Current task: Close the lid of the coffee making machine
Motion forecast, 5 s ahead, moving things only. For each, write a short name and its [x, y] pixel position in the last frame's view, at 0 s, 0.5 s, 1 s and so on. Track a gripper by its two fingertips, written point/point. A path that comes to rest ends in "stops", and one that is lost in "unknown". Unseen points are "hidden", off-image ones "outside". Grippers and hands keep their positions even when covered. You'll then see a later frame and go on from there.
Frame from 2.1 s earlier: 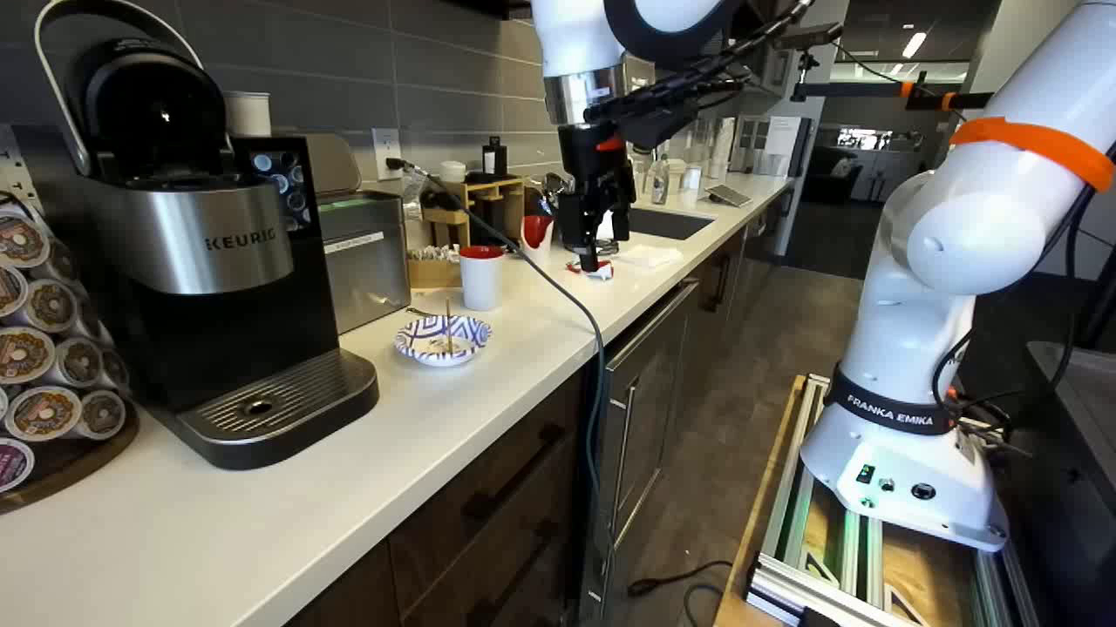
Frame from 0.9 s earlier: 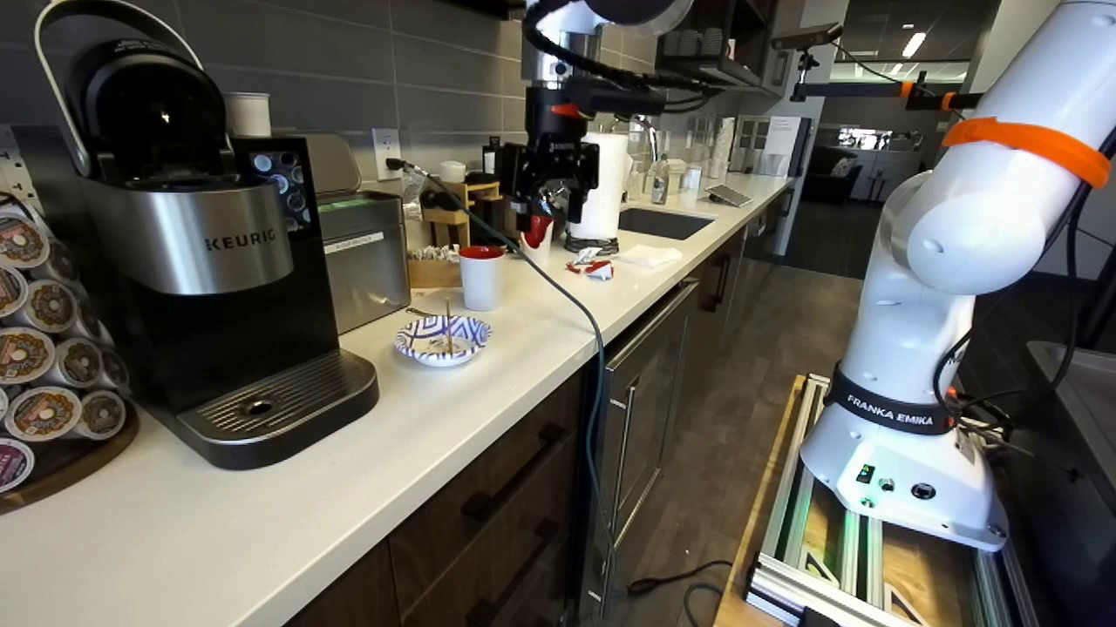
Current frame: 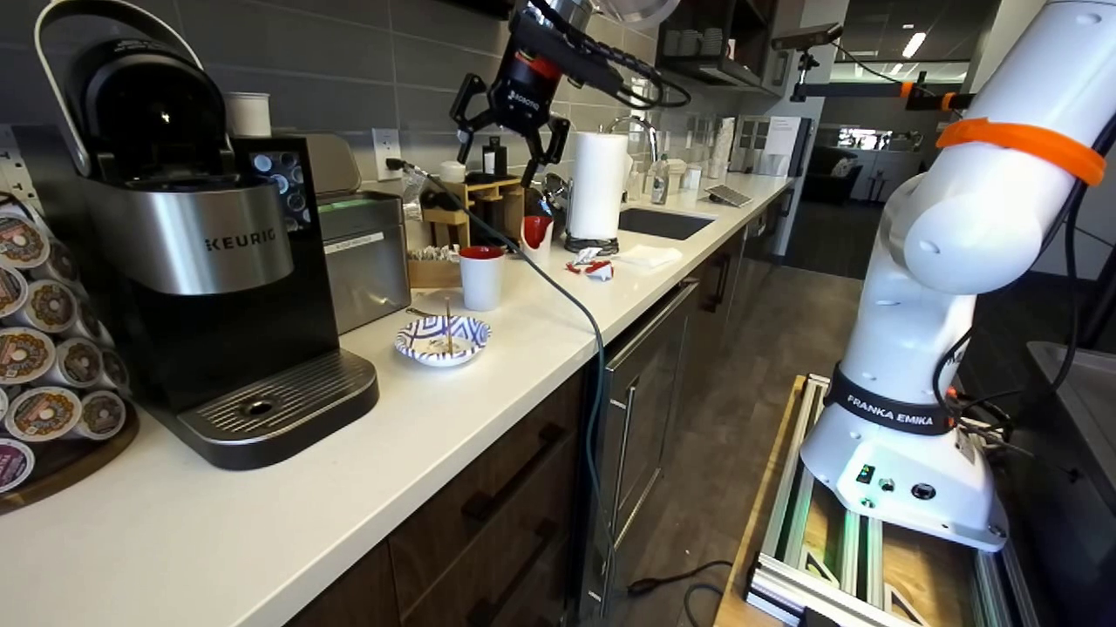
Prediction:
gripper: [522, 187]/[464, 165] [483, 160]/[432, 118] [462, 143]/[414, 99] [437, 120]/[392, 72] [371, 42]/outside [334, 21]/outside [331, 82]/[304, 41] [313, 61]/[287, 18] [261, 34]/outside [230, 44]/[210, 12] [201, 25]/outside

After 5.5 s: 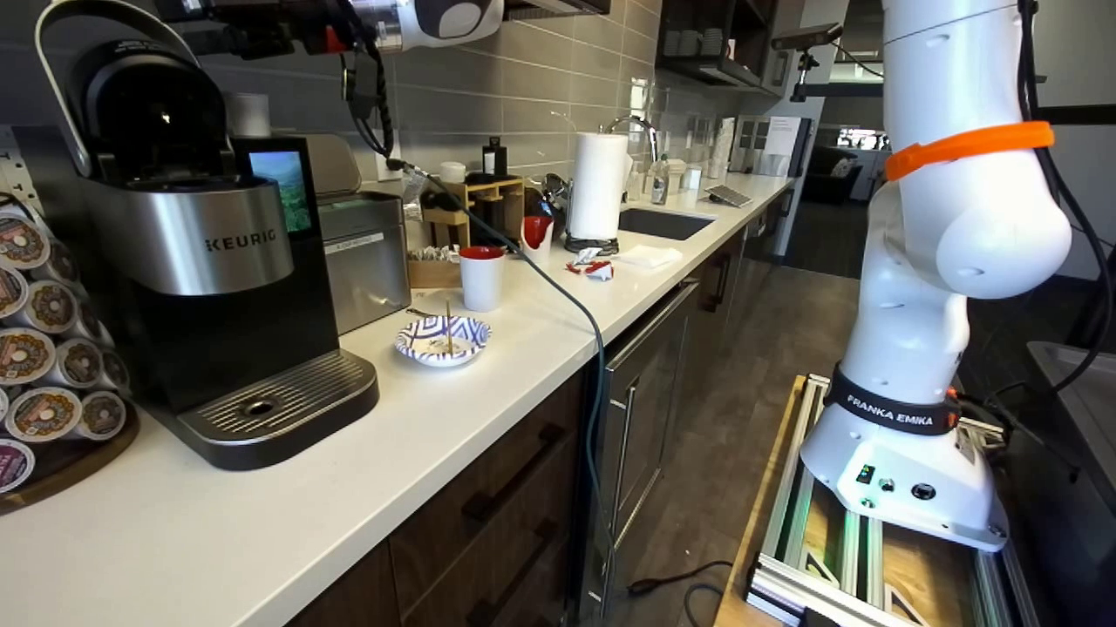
silver and black coffee machine lid: [139, 92] [139, 92] [139, 92] [139, 92] [146, 96] [154, 100] [164, 106] [171, 136] [174, 162] stops
gripper: [183, 42]/[155, 10] [176, 54]/[144, 22] [163, 61]/[128, 22] [143, 44]/outside [152, 46]/outside [159, 41]/outside [182, 76]/outside [228, 117]/[215, 37] [253, 120]/[236, 43] [356, 89]/[338, 28] [442, 125]/[414, 90]

